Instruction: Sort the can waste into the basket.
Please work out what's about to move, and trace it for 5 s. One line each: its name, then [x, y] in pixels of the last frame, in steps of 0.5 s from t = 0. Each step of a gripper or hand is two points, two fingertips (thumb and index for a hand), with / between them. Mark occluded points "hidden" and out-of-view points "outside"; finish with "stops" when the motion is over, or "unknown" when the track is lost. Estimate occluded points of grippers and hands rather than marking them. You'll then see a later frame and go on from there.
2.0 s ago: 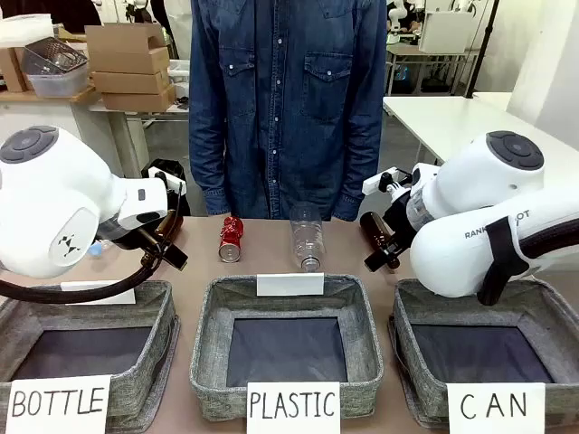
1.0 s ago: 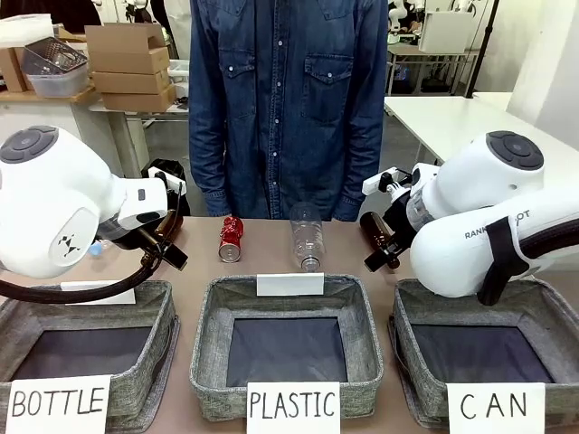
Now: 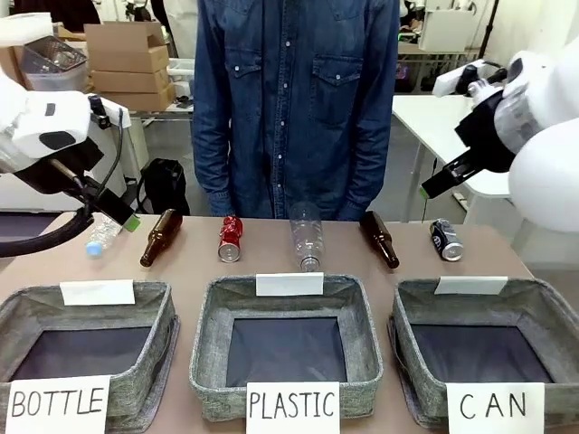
brown glass bottle: [378, 238] [378, 238] [378, 238] [378, 238] [378, 238] [354, 188] [313, 105] [289, 56] [286, 53] [228, 93] [138, 240]
hand on the left: outside outside outside outside outside outside [238, 218]/[231, 225] [258, 174]/[254, 182] [291, 77]/[292, 91] [244, 105]/[233, 126] [159, 233]/[125, 258]
hand on the right: outside outside outside outside [367, 214]/[375, 229] [350, 168]/[347, 186] [320, 91]/[302, 114] [301, 41]/[279, 66] [298, 35]/[284, 62] [329, 166]/[327, 175] [341, 218]/[346, 221]
robot's left gripper: [135, 228]/[103, 208] [100, 206]/[88, 223] [78, 167]/[73, 212] [65, 169]/[66, 216] [106, 178]/[95, 218] [212, 210]/[180, 232] [219, 203]/[188, 227] [168, 175]/[144, 206] [109, 178]/[88, 216] [164, 180]/[141, 212] outside
robot's right gripper: [460, 172]/[423, 192] [455, 194]/[440, 178] [486, 198]/[488, 155] [484, 200]/[485, 160] stops

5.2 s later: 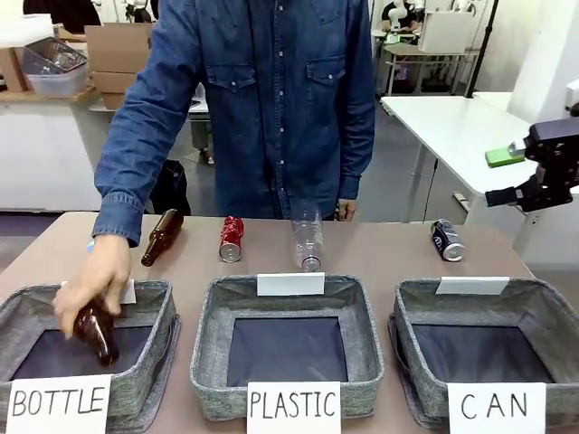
brown glass bottle: [93, 328] [91, 350] stops
dented red can: [231, 239] [231, 239] [231, 239] [231, 239] [231, 239] [231, 239] [231, 239] [227, 239] [221, 229] [214, 220] [130, 180]
large clear plastic bottle: [307, 237] [307, 237] [307, 237] [307, 237] [307, 237] [307, 237] [307, 237] [307, 237] [298, 166] [290, 96] [284, 104]
hand on the left: [115, 312]/[68, 337] [110, 327]/[66, 358] outside outside outside outside outside outside outside outside outside
hand on the right: [341, 218]/[346, 221] [341, 216]/[339, 221] outside outside [335, 222]/[341, 227] [332, 218]/[337, 224] [318, 193]/[319, 203] [286, 223]/[306, 234] [299, 158]/[291, 176] [311, 93]/[275, 118] [304, 93]/[273, 130]
robot's left gripper: outside outside outside [130, 191]/[104, 225] [219, 185]/[187, 207] [252, 217]/[217, 229] [251, 235]/[217, 241] [242, 242]/[230, 243] [233, 242]/[232, 242] [232, 234]/[216, 235] [167, 175]/[151, 177]

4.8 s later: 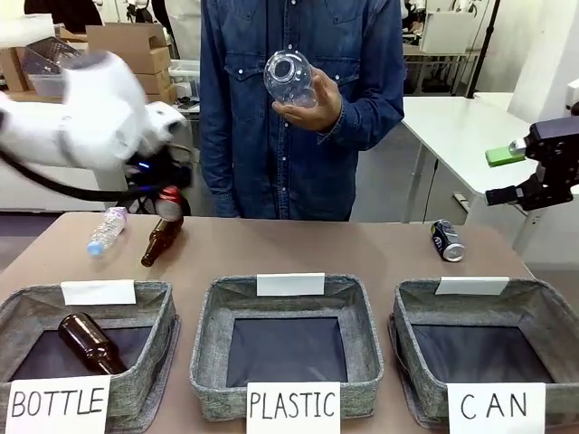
dented red can: [170, 195] [71, 156] [11, 188] [29, 198] hidden hidden [185, 173] [246, 193] [348, 227] [420, 252] [449, 262]
large clear plastic bottle: [291, 79] [274, 141] [246, 309] [276, 348] [280, 344] stops
hand on the right: [317, 77]/[274, 104] [285, 117]/[271, 170] [238, 279]/[273, 319] [244, 335]/[276, 364] [293, 231]/[299, 238] [332, 214]/[335, 216] [333, 220]/[338, 225] outside outside outside outside
robot's left gripper: [186, 198]/[170, 199] [94, 161]/[84, 165] [29, 194]/[23, 197] [50, 201]/[55, 202] [25, 217]/[38, 215] outside [134, 161]/[125, 166] [389, 220]/[368, 223] [421, 233]/[397, 233] [506, 275]/[482, 260] [532, 288]/[510, 270]
robot's right gripper: [485, 198]/[486, 159] [486, 198]/[486, 158] [486, 198]/[486, 158] [486, 198]/[486, 158] [486, 198]/[486, 158] [485, 198]/[486, 159] outside outside outside stops

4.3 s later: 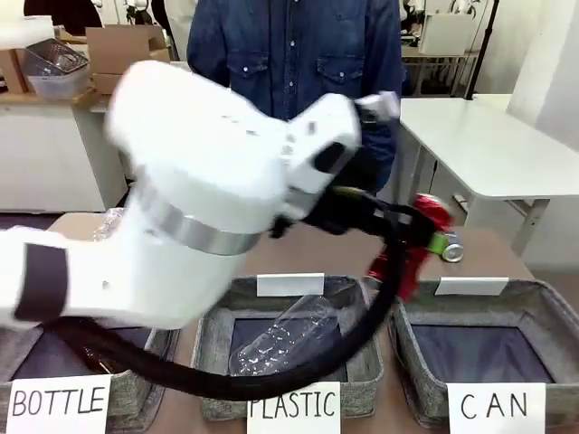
brown glass bottle: hidden hidden hidden [280, 32] hidden hidden [48, 340] [47, 357] [46, 353] stops
dented red can: [409, 248] [437, 258] [465, 269] [494, 279] [499, 276] [498, 291] [491, 373] stops
hand on the left: outside outside outside [261, 34]/[288, 29] outside outside [65, 321]/[36, 348] [59, 349]/[34, 377] [118, 241]/[87, 256] [215, 217]/[202, 222] outside
robot's left gripper: [442, 242]/[418, 237] [532, 288]/[510, 270] [532, 288]/[510, 270] [541, 301]/[522, 279] [499, 281]/[486, 262] [538, 282]/[517, 255] [539, 286]/[508, 245] [539, 285]/[508, 244] [446, 280]/[431, 238] [364, 246]/[353, 206] [308, 227]/[292, 196]

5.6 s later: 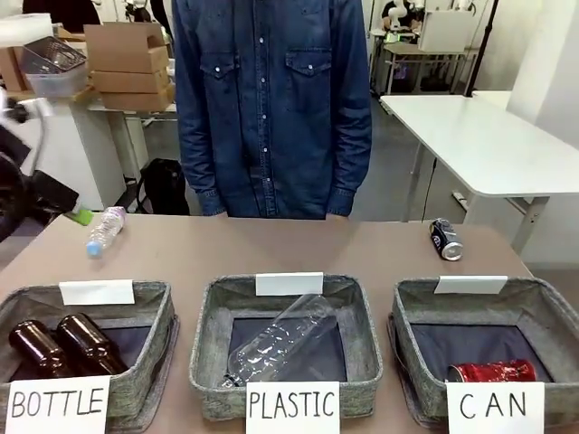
small blue-capped water bottle: [107, 231] [107, 231] [126, 231] [207, 132] [289, 34] [302, 127] [308, 314] [338, 338] stops
hand on the left: outside [166, 193]/[163, 202] [145, 220]/[112, 227] [208, 131]/[203, 132] [271, 42]/[294, 37] [289, 118]/[312, 147] [330, 277]/[310, 307] [345, 294]/[334, 326] [302, 188]/[305, 202] outside outside
robot's left gripper: [89, 223]/[54, 220] [87, 197]/[63, 236] [81, 155]/[74, 206] [85, 165]/[73, 214] stops
robot's right gripper: outside outside [502, 148]/[521, 98] [492, 147]/[519, 92] [493, 147]/[520, 92] [560, 190]/[539, 180] outside/[557, 183] [511, 199]/[478, 206] [476, 247]/[444, 251] [480, 242]/[448, 247] [470, 242]/[439, 245]

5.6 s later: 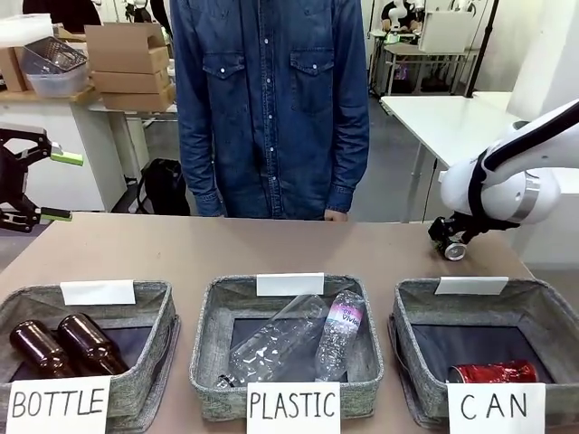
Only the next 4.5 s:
black soda can: [447, 240] [448, 240] [448, 240] [438, 202] [490, 246] [533, 286] [518, 301] [488, 326] [470, 342] [470, 343]
robot's right gripper: [450, 248]/[443, 248] [447, 249]/[446, 249] [452, 248]/[440, 250] [443, 213]/[432, 216] [480, 247]/[486, 255] [538, 302]/[559, 313] [525, 278]/[563, 301] [521, 271]/[564, 297] [503, 234]/[529, 242] [493, 196]/[493, 160]

